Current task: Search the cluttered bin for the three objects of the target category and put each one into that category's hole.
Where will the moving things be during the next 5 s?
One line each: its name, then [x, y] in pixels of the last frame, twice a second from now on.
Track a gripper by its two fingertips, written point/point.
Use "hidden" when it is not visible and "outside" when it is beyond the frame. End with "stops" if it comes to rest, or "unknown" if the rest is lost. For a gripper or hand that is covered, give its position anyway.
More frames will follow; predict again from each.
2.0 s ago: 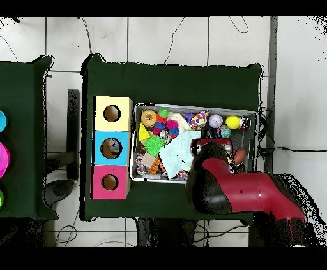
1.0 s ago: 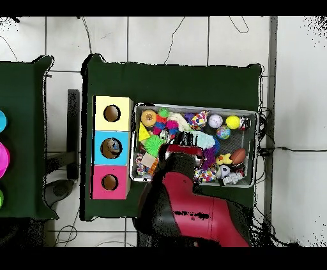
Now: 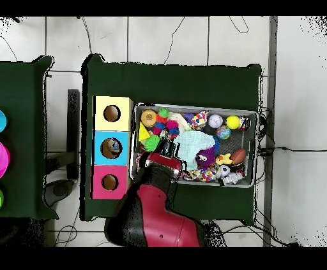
small gray and white toy: [169, 146] [169, 151] [161, 152] [146, 151] [147, 151] [151, 147] [152, 141] [152, 134] [151, 127] [148, 123] [141, 121]
gripper: [173, 142]/[175, 142] [173, 147]/[175, 147] [168, 146]/[169, 147] [151, 146]/[153, 147] [154, 146]/[156, 148] [159, 144]/[161, 146] [161, 140]/[162, 141] [161, 132]/[162, 134] [161, 125]/[162, 127] [159, 121]/[159, 123] [152, 120]/[152, 122]

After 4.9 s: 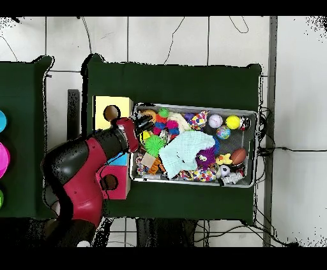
small gray and white toy: [143, 122] [132, 119] [122, 118] [115, 120] [108, 124] [107, 128] [109, 134] [113, 142] [115, 146] stops
gripper: [153, 120]/[154, 122] [141, 118]/[142, 120] [133, 118]/[133, 120] [123, 121]/[123, 123] [117, 124]/[118, 126] [116, 128]/[116, 130] [119, 135]/[119, 136] [122, 141]/[122, 143] [125, 145]/[125, 147] stops

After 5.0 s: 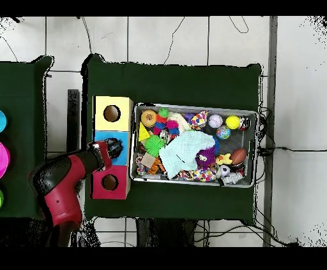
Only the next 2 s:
gripper: [124, 145]/[124, 147] [121, 140]/[124, 150] [122, 139]/[125, 149] [125, 136]/[128, 146] [131, 132]/[133, 142]

